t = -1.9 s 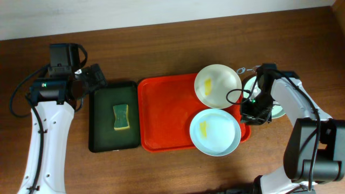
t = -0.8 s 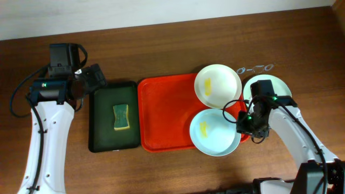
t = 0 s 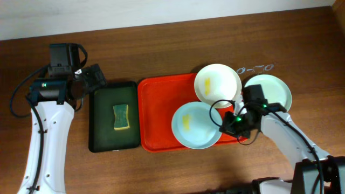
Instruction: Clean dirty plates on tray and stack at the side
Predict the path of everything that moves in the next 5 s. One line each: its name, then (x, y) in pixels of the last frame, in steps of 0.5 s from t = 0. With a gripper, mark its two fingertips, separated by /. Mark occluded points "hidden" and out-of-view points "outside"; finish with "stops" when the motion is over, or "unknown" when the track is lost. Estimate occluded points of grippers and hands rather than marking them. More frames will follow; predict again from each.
light blue plate: (197, 125) (184, 119) (175, 117) (171, 119) stops
robot's left gripper: (69, 88)/(98, 76) (69, 88)/(98, 76) (69, 88)/(98, 76) (69, 88)/(98, 76) (74, 92)/(102, 80) (94, 103)/(114, 97) (112, 115)/(127, 112) (116, 113)/(130, 113) (116, 116)/(129, 116) stops
robot's right gripper: (220, 130)/(220, 130) (200, 123)/(200, 124) (198, 123)/(198, 123) (194, 124)/(194, 124) (194, 126)/(194, 126) stops

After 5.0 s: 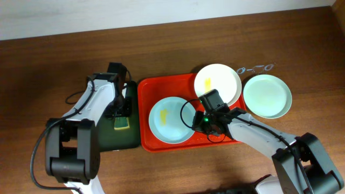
green and yellow sponge: (121, 117) (121, 117) (121, 119) (112, 93) (111, 93) (107, 95) (102, 91) (110, 89) (139, 95) (160, 109) (164, 115)
robot's left gripper: (116, 117)/(127, 116) (120, 118)/(124, 118) (122, 119)/(122, 119) (109, 90)/(109, 90) (109, 91)/(109, 91) (109, 91)/(109, 91) (102, 91)/(102, 91) (105, 87)/(105, 87) (143, 90)/(143, 90) (162, 107)/(162, 107) (165, 113)/(165, 113)

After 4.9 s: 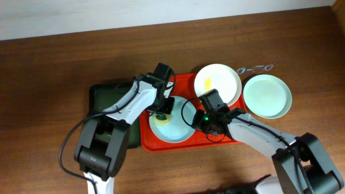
green and yellow sponge: (163, 113) (168, 123) (166, 109) (165, 107) (164, 109) (162, 112) (165, 118) (165, 112) (164, 106) (164, 105) (166, 110)
robot's left gripper: (165, 112)/(165, 112) (171, 126)/(171, 126) (169, 107)/(169, 107) (169, 105)/(169, 105) (166, 105)/(166, 105) (164, 113)/(164, 113) (166, 117)/(166, 117) (174, 116)/(174, 116) (166, 107)/(166, 107) (175, 120)/(175, 120) (164, 101)/(164, 101)

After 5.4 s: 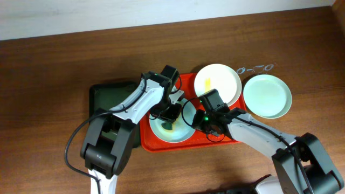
light blue plate: (173, 120) (173, 120) (173, 120) (173, 120) (173, 120) (173, 120) (174, 120) (171, 118) (164, 108) (143, 107) (126, 106)
green and yellow sponge: (169, 120) (159, 108) (143, 101) (126, 96) (111, 102) (115, 110) (114, 109) (114, 109) (114, 109) (114, 109) hidden
robot's left gripper: (172, 121)/(172, 121) (161, 107)/(161, 107) (165, 123)/(165, 123) (120, 91)/(120, 91) (110, 101)/(110, 101) (102, 105)/(118, 103) (90, 75)/(117, 70) stops
robot's right gripper: (196, 125)/(196, 125) (196, 125)/(196, 125) (196, 125)/(196, 125) (196, 125)/(196, 125) (196, 125)/(196, 125) (194, 124)/(198, 126) (196, 124)/(199, 125) (194, 125)/(194, 125) (192, 111)/(192, 111) (168, 107)/(168, 107) (152, 101)/(152, 101)

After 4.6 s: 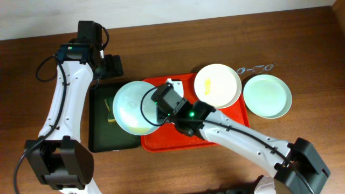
light blue plate: (139, 108) (122, 105) (108, 111) (108, 105) (108, 100) (111, 97) (115, 99) (155, 85) (211, 78) (280, 89) (274, 92)
robot's right gripper: (164, 107)/(164, 107) (149, 101)/(149, 101) (130, 98)/(130, 98) (125, 89)/(125, 88) (127, 87)/(127, 87) (132, 86)/(132, 86) (140, 92)/(140, 92) (184, 82)/(184, 82) (245, 78)/(245, 78) (297, 107)/(298, 108) (298, 113)/(298, 113)

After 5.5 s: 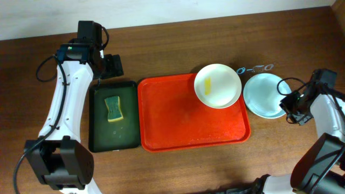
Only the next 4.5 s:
white plate with yellow smear: (218, 86) (218, 86) (218, 86) (218, 86) (218, 86) (215, 88) (210, 92) (206, 94) stops
robot's right gripper: (283, 108)/(288, 115) (277, 105)/(294, 125) (265, 79)/(275, 84) (234, 70)/(244, 69) (234, 77)/(241, 76) (235, 79)/(240, 78) (232, 83)/(232, 83) (218, 83)/(230, 83) (225, 85)/(230, 85) (226, 92)/(233, 92)

